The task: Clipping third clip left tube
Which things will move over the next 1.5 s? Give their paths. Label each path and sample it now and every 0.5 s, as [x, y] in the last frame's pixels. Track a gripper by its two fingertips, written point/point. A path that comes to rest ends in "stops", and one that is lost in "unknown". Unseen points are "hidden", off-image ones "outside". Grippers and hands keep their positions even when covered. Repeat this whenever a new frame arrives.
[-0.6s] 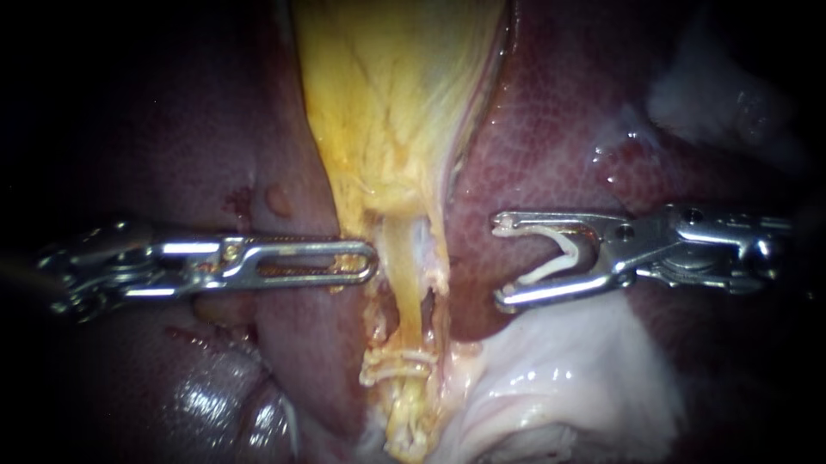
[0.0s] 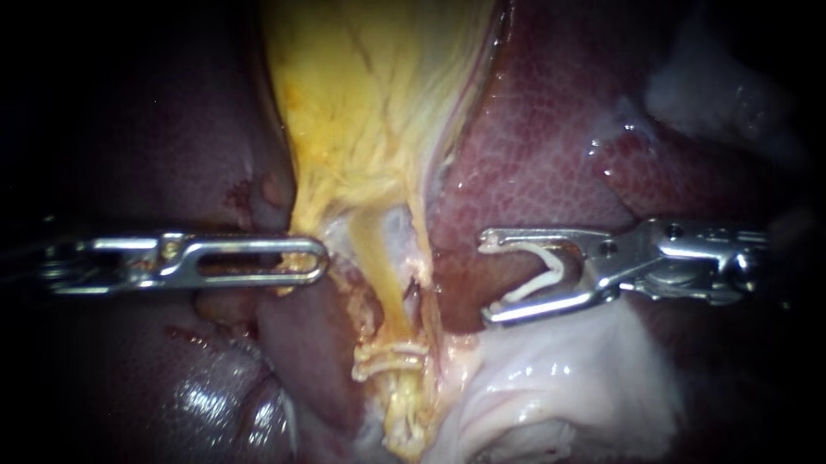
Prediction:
white surgical clip: [527, 272] [449, 315] [405, 333] [390, 338]
left gripper: [328, 259]/[328, 263] [291, 241]/[291, 245] stops
right gripper: [480, 238]/[487, 317] [412, 284]/[410, 356] [368, 302]/[366, 371] [343, 309]/[352, 376]

